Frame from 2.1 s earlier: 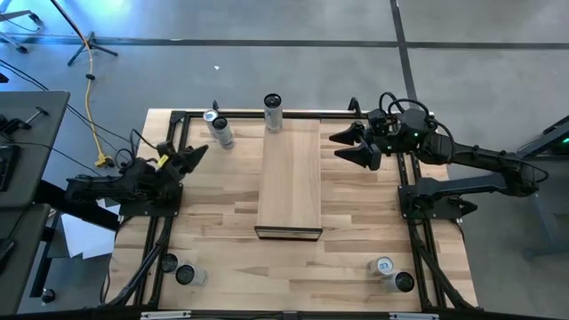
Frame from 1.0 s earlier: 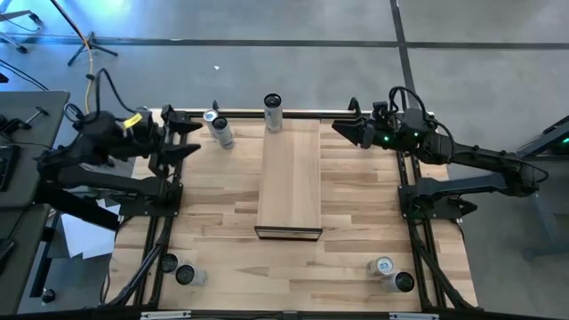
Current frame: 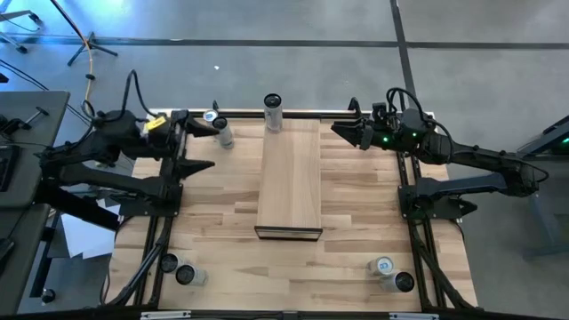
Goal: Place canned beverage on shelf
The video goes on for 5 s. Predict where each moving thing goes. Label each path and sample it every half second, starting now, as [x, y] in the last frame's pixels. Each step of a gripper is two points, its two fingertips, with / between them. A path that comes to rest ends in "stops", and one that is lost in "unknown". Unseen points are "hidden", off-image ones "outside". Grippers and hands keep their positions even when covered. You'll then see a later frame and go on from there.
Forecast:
silver beverage can: [174, 263] [174, 263] [174, 263] [174, 263] [174, 263] [174, 263] [174, 263] hidden hidden [196, 233] [200, 226]
robot's left gripper: [220, 134]/[215, 162] [218, 138]/[213, 164] [218, 139]/[213, 164] [228, 152]/[223, 174] [204, 191]/[213, 210] [179, 225]/[176, 253] [171, 239]/[162, 268] [169, 242]/[161, 271] [172, 249]/[163, 277] [176, 241]/[168, 268] [181, 205]/[183, 232]
robot's right gripper: [332, 127]/[333, 123] [331, 127]/[334, 124] [334, 116]/[340, 117] [334, 117]/[342, 117] [332, 140]/[342, 138] [333, 156]/[344, 153] [333, 154]/[345, 150] stops

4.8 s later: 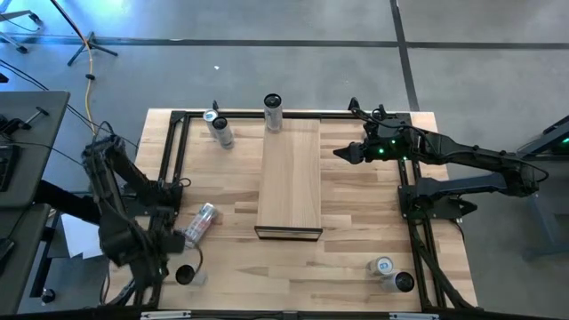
silver beverage can: [199, 226] [201, 227] [200, 227] [200, 227] [199, 227] [200, 227] [200, 229] [201, 228] [210, 197] [234, 173] [248, 185]
robot's left gripper: [174, 225]/[169, 252] [185, 185]/[199, 205] [196, 206]/[212, 219] [194, 210]/[211, 225] [193, 215]/[210, 229] [193, 220]/[211, 233] [195, 225]/[208, 234] [196, 225]/[203, 231] [209, 194]/[215, 198] [238, 168]/[240, 174] [258, 187]/[259, 185]
robot's right gripper: [334, 152]/[345, 149] [334, 152]/[345, 149] [334, 150]/[346, 148] [334, 150]/[346, 148] [334, 150]/[346, 148] [334, 150]/[346, 148] [334, 151]/[346, 148] [334, 150]/[346, 148] [333, 150]/[343, 148] [309, 162]/[312, 147] [291, 175]/[294, 143]

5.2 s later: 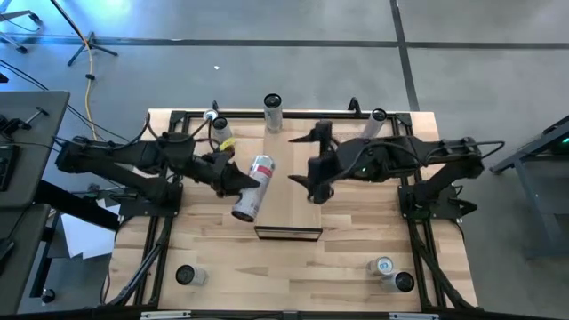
silver beverage can: [253, 188] [255, 182] [255, 183] [255, 180] [254, 180] [254, 180] [254, 180] [255, 174] [285, 157] [323, 141] [341, 141]
robot's left gripper: [256, 191]/[257, 186] [259, 187]/[261, 177] [259, 187]/[260, 179] [260, 185]/[261, 176] [259, 186]/[260, 178] [260, 185]/[261, 177] [261, 184]/[260, 176] [258, 176]/[254, 167] [234, 158]/[229, 156] [215, 148]/[218, 150] [219, 153]/[222, 159]
robot's right gripper: [289, 175]/[289, 142] [276, 187]/[267, 163] [266, 182]/[259, 157] [261, 180]/[255, 157] [260, 177]/[256, 162] [260, 177]/[256, 162] [260, 178]/[256, 163] [261, 175]/[257, 159] [275, 165]/[272, 147] [328, 148]/[330, 129] [341, 156]/[349, 141]

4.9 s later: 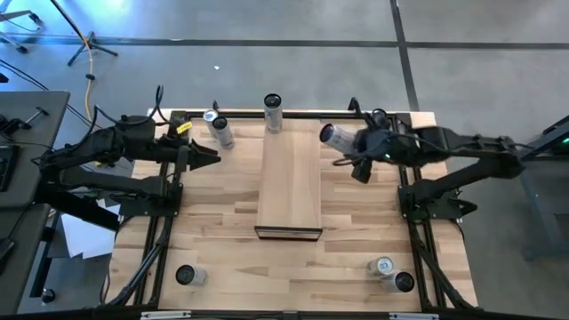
silver beverage can: [343, 141] [328, 140] [314, 138] [306, 128] [304, 127] [303, 128] [304, 126] [303, 129] stops
robot's left gripper: [218, 154]/[221, 159] [226, 155]/[232, 159] [234, 148]/[243, 160] [245, 137]/[253, 151] [247, 129]/[255, 142] stops
robot's right gripper: [343, 154]/[350, 139] [320, 152]/[325, 139] [305, 149]/[311, 137] [296, 138]/[303, 128] [296, 135]/[304, 126] [296, 137]/[304, 128] [296, 136]/[304, 128] [295, 139]/[302, 130] [294, 142]/[304, 129] [295, 141]/[306, 126] [308, 146]/[318, 130]

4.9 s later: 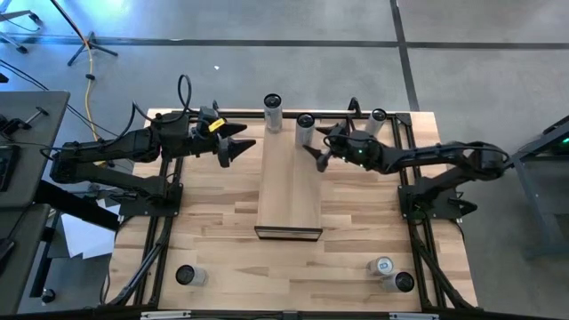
silver beverage can: [304, 132] [304, 132] [304, 132] [304, 132] [304, 132] [304, 132] [304, 130] [305, 128] [306, 126] [306, 122] [300, 118]
robot's right gripper: [305, 145]/[315, 129] [318, 144]/[329, 135] [318, 155]/[331, 144] [302, 145]/[323, 135] [294, 145]/[315, 136] [287, 152]/[306, 142] [290, 143]/[310, 133] [295, 131]/[316, 124] [297, 123]/[318, 118] [302, 118]/[316, 115] [290, 122]/[300, 113]

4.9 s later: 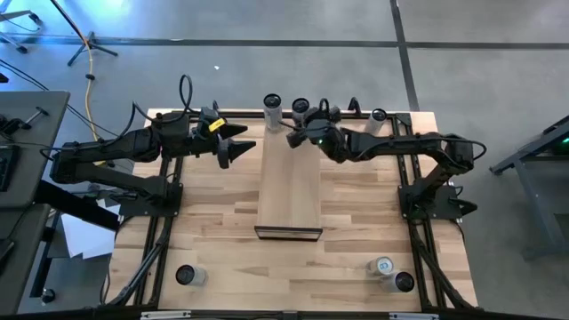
robot's right gripper: [293, 120]/[305, 113] [293, 121]/[301, 110] [293, 129]/[297, 117] [300, 128]/[303, 115] [289, 125]/[292, 112] [290, 123]/[293, 109] [289, 124]/[293, 109] [289, 124]/[295, 106] [294, 126]/[301, 105] [310, 130]/[318, 111] [315, 131]/[324, 116]

